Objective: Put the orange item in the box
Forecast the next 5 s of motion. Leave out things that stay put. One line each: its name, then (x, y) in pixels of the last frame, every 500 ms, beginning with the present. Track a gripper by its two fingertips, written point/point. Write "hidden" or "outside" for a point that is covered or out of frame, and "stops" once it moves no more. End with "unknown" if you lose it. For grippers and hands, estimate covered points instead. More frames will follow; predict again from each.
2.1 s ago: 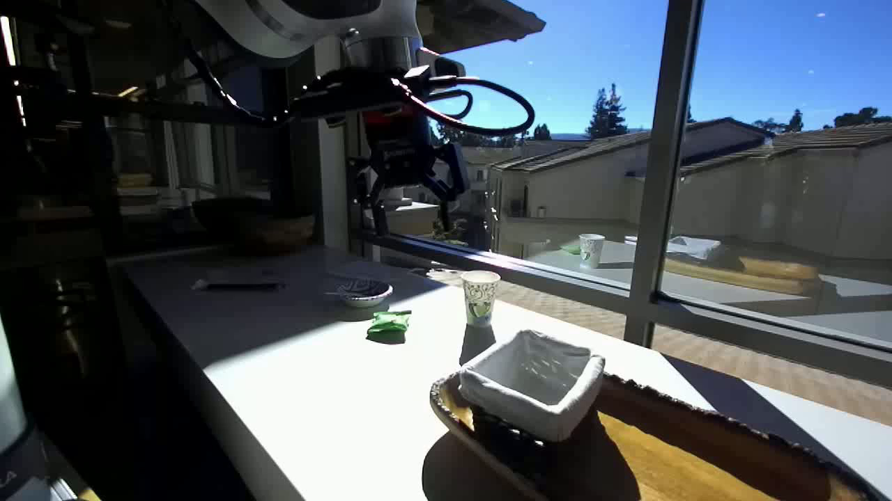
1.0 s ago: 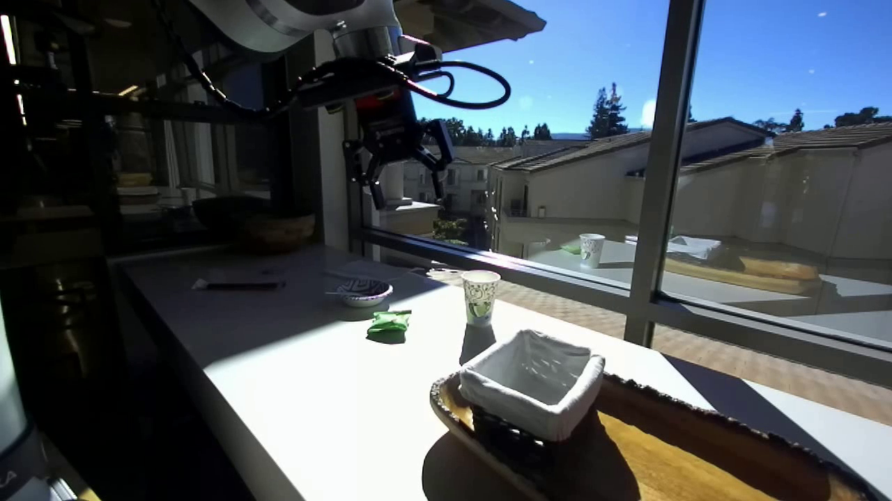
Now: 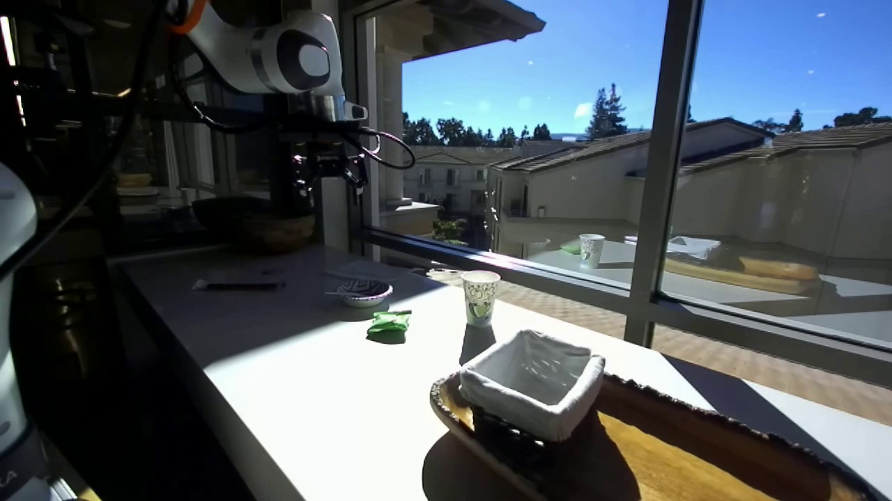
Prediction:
gripper: (356, 204)/(315, 206) (357, 206)/(316, 208) (356, 206)/(315, 207) (332, 217)/(294, 214) (320, 237)/(285, 233) (317, 251)/(285, 244) (310, 257)/(277, 249) (303, 269)/(271, 260) (303, 276)/(272, 268) (300, 280)/(276, 273) (290, 285)/(273, 280)

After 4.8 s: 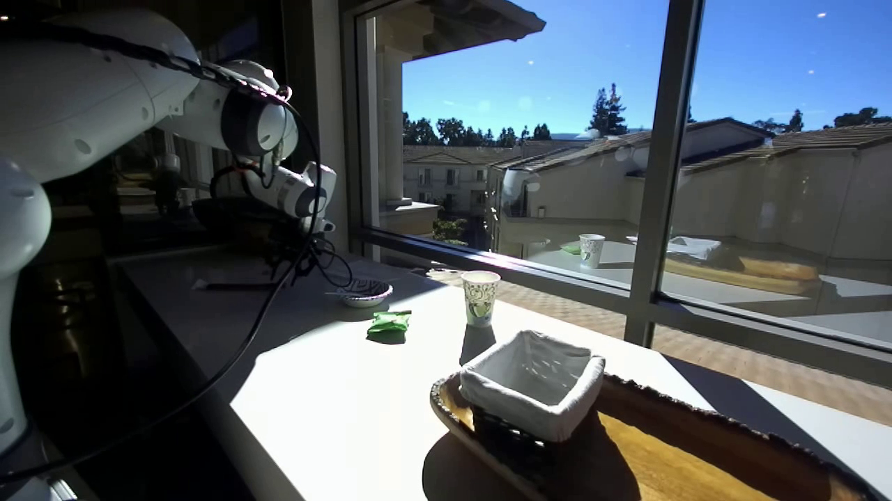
orange snack stick: (238, 285) (238, 285) (238, 285) (238, 285) (236, 285) (233, 284) (235, 283) (265, 257) (289, 250) (309, 254) (314, 254)
gripper: (293, 284)/(274, 278) (289, 286)/(277, 282) (297, 288)/(280, 284) (297, 286)/(281, 282) (292, 285)/(285, 283) (287, 283)/(286, 283) (287, 273)/(286, 273) (294, 239)/(293, 239) (300, 219)/(300, 219) (313, 216)/(312, 216) (314, 216)/(314, 216)

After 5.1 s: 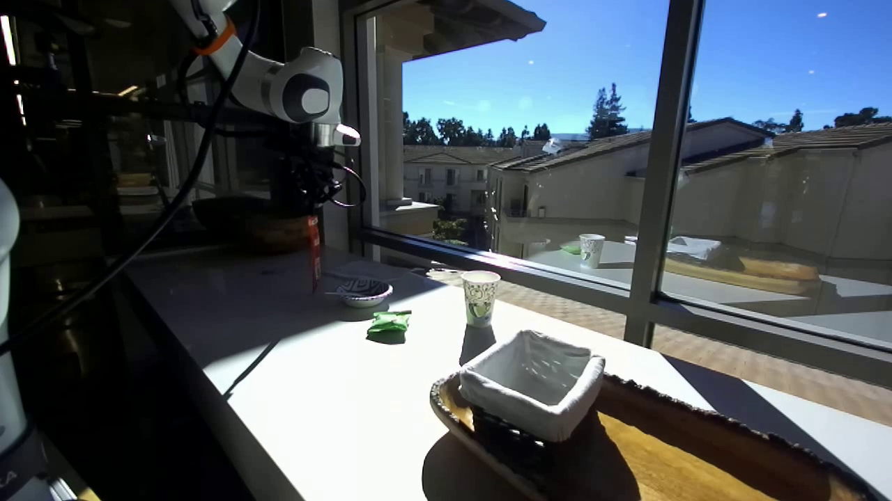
orange snack stick: (314, 253) (307, 235) (313, 217) (342, 199) (387, 206) (442, 236) (438, 231) (462, 248) (486, 264) (505, 285) (512, 309)
gripper: (315, 215)/(315, 215) (313, 204)/(313, 203) (308, 180)/(308, 180) (331, 148)/(331, 147) (371, 140)/(371, 140) (423, 159)/(423, 159) (423, 159)/(422, 160) (443, 156)/(442, 156) (473, 151)/(473, 152) (488, 193)/(488, 193) (499, 220)/(499, 220)

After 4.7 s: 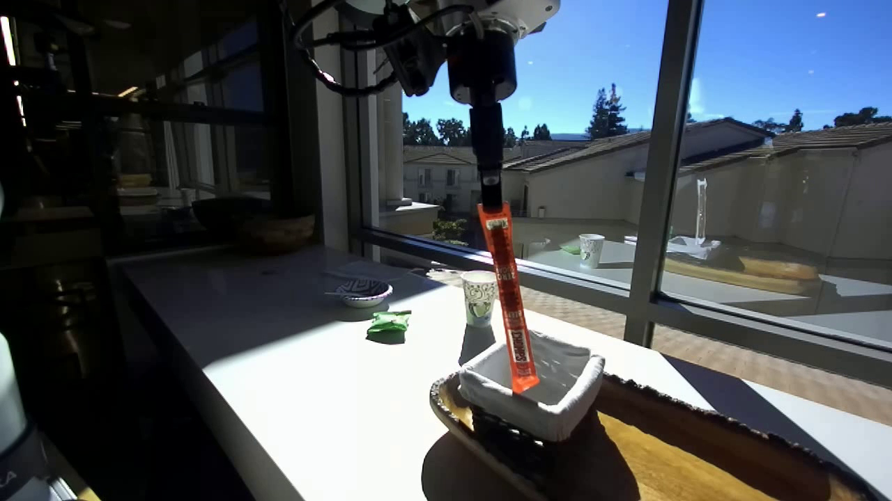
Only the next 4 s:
orange snack stick: (509, 298) (515, 319) (519, 338) (528, 345) (541, 349) (546, 356) (539, 367) stops
basket with white cloth liner: (531, 394) (531, 394) (531, 394) (534, 396) (543, 400) stops
gripper: (495, 207)/(495, 207) (503, 231)/(503, 231) (506, 247)/(506, 247) (508, 256)/(508, 256) (529, 264)/(529, 264) (520, 273)/(518, 272) (520, 249)/(510, 249) (477, 173)/(453, 186) (396, 146)/(373, 155)

